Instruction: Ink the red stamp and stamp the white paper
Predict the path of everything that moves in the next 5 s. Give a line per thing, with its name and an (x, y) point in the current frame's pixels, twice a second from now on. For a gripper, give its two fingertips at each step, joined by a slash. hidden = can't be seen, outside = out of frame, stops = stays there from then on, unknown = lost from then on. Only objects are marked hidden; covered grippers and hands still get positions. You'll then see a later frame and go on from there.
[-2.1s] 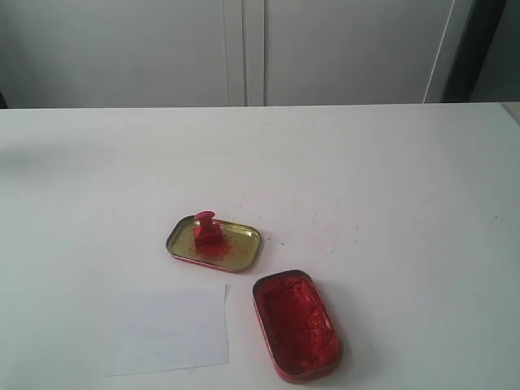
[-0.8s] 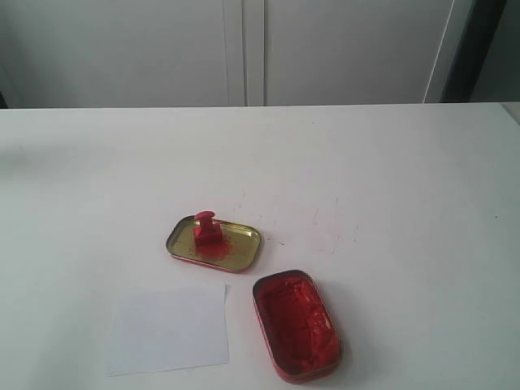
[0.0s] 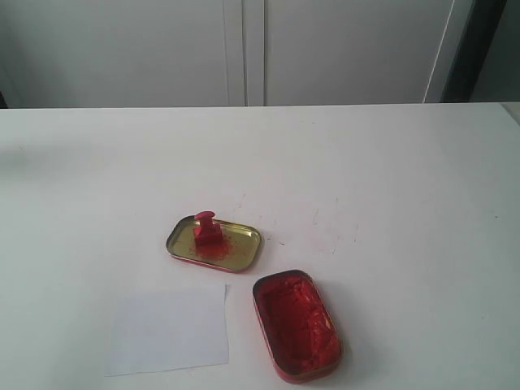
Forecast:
robot's left gripper: outside outside outside outside (76, 145)/(79, 146) (178, 162)/(179, 163) (214, 171)/(215, 172) (218, 170)/(219, 172) (205, 192)/(206, 194) (200, 202)/(205, 223) (205, 203)/(210, 225)

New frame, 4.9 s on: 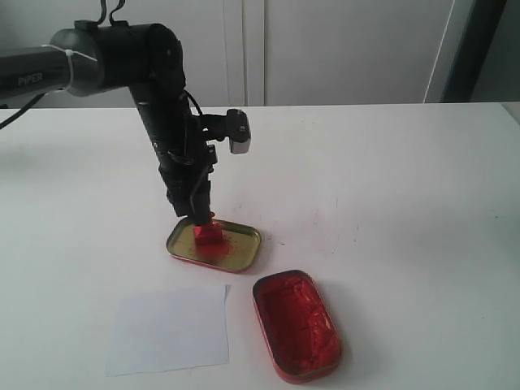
red stamp: (207, 230) (207, 230) (207, 229) (212, 226) (225, 220) (237, 213) (234, 236) (232, 254) (257, 265) (284, 274) (291, 279)
robot's left gripper: (204, 200)/(210, 221) (207, 208)/(212, 230) (207, 213)/(211, 229) (208, 218)/(210, 226) (203, 204)/(205, 212) (222, 195)/(225, 205) (251, 216)/(253, 227) (231, 240)/(232, 253) (264, 239)/(268, 251) (286, 259)/(292, 270) (285, 268)/(292, 279)

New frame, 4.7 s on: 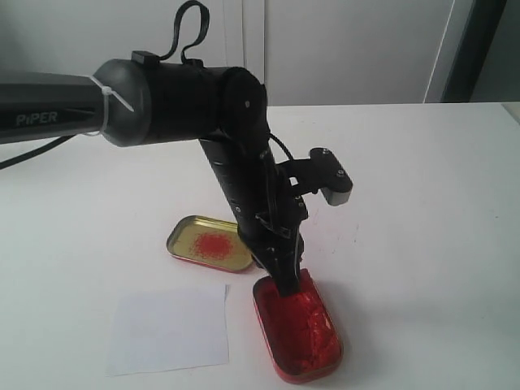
red stamp: (292, 276) (290, 282) (288, 287) (288, 290) (287, 297) (288, 299) (284, 299) (279, 300) (273, 301) (272, 296) (275, 283)
red ink tin: (297, 326) (297, 326) (297, 326) (297, 326) (297, 325) (297, 326) (292, 328) (286, 330) (281, 333) (279, 329) (282, 314)
robot's left gripper: (293, 265)/(299, 276) (283, 274)/(289, 285) (284, 274)/(291, 285) (289, 271)/(295, 282) (284, 281)/(291, 292) (283, 295)/(290, 306) (281, 300)/(288, 311) (282, 295)/(289, 306) (274, 291)/(280, 303) (270, 287)/(276, 298) (273, 270)/(279, 281)

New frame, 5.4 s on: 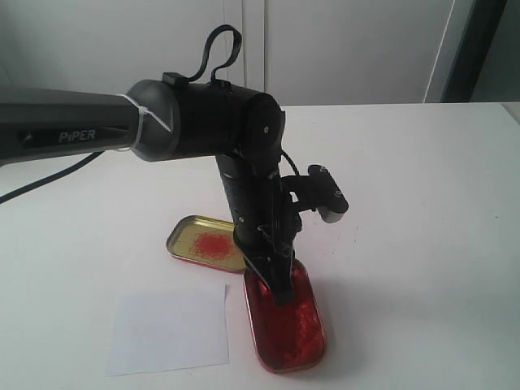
red stamp: (279, 284) (280, 285) (277, 288) (278, 283) (278, 276) (278, 280) (280, 281) (281, 276) (283, 270) (276, 256) (247, 258)
robot's left gripper: (278, 270)/(284, 282) (279, 269)/(285, 281) (276, 274)/(282, 285) (278, 270)/(284, 282) (279, 268)/(287, 278) (277, 270)/(285, 279) (281, 273)/(290, 281) (282, 266)/(291, 273) (281, 269)/(290, 275) (274, 244)/(284, 250) (242, 240)/(251, 248)

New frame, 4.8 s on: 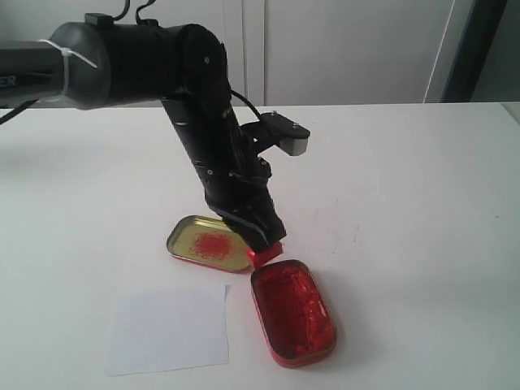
red stamp: (262, 249) (224, 273) (186, 298) (157, 318) (161, 320) (166, 321) stops
robot's left gripper: (261, 236)/(270, 243) (214, 252)/(222, 261) (172, 286)/(180, 297) (159, 300)/(171, 308) (167, 299)/(179, 306) (169, 303)/(181, 309) (168, 313)/(180, 319) stops

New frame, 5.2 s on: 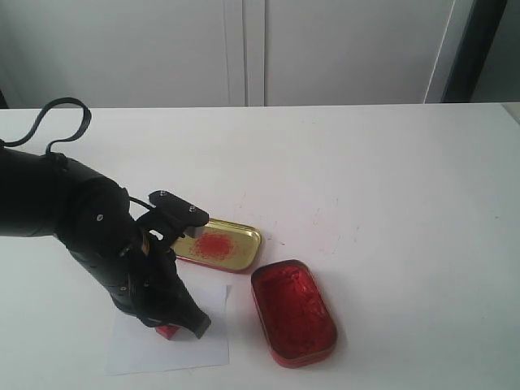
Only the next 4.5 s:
red stamp: (169, 323) (169, 323) (168, 323) (165, 324) (163, 325) (163, 326) (166, 316) (172, 270) (165, 252) (156, 261)
white paper sheet: (169, 331) (169, 331) (169, 332) (167, 337) (165, 341) stops
robot's left gripper: (168, 315)/(180, 322) (169, 317)/(181, 323) (170, 310)/(182, 316) (164, 312)/(176, 317) (164, 308)/(176, 314) (164, 308)/(176, 314) (159, 307)/(172, 312) (165, 262)/(176, 262) (146, 242)/(156, 241) (146, 262)/(154, 259)

